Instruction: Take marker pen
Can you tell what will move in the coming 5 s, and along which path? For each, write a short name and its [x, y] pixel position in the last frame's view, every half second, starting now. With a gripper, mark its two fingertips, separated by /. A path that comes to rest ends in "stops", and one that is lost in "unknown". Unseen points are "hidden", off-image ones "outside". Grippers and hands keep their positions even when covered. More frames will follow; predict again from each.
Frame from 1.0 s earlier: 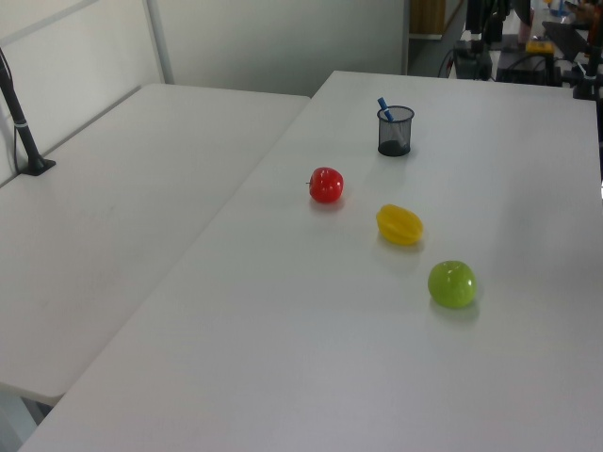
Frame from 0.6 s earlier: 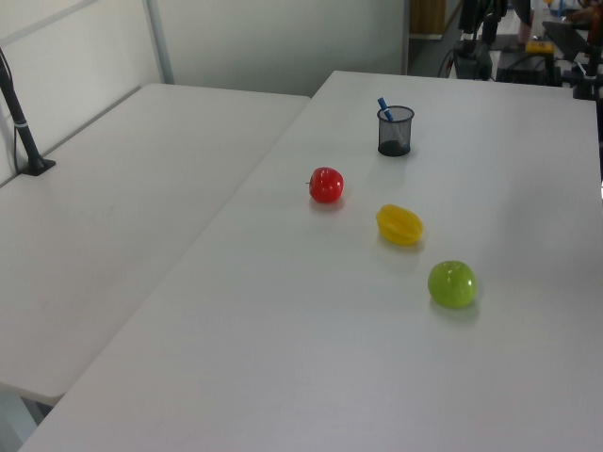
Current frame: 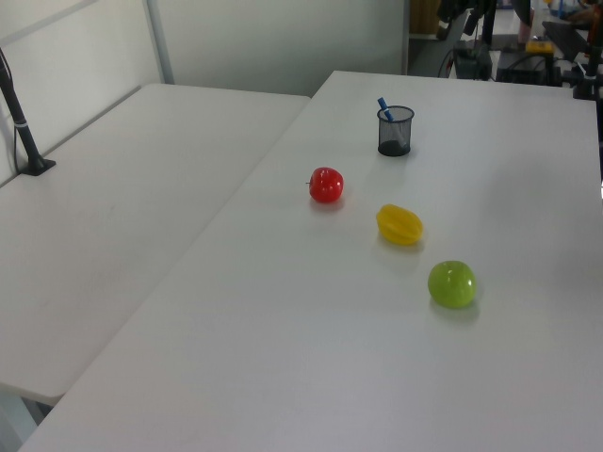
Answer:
blue and white marker pen: [393, 123] [393, 123] [393, 123] [393, 123] [393, 123] [393, 119] [396, 98] [414, 58] [417, 88] [433, 145] [452, 184]
gripper: [463, 36]/[438, 41] [434, 49]/[409, 56] [414, 69]/[389, 78] [401, 84]/[377, 94] [391, 99]/[369, 110] [379, 104]/[375, 106] [380, 75]/[376, 77] [400, 32]/[395, 33] [394, 70]/[390, 71] [396, 139]/[393, 141] [417, 183]/[416, 186]

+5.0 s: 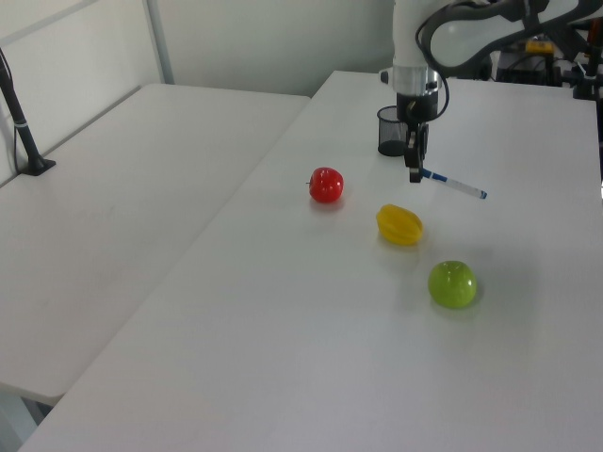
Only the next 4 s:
blue and white marker pen: [452, 184] [461, 206] [462, 204] [459, 211] [450, 231] [439, 256] [436, 263] stops
gripper: [417, 182]/[416, 185] [425, 207]/[424, 210] [427, 204]/[426, 207] [423, 212]/[423, 216] [416, 228]/[415, 232] [405, 248]/[402, 256] [406, 218]/[394, 238] [440, 123]/[425, 139] [472, 73]/[456, 86]

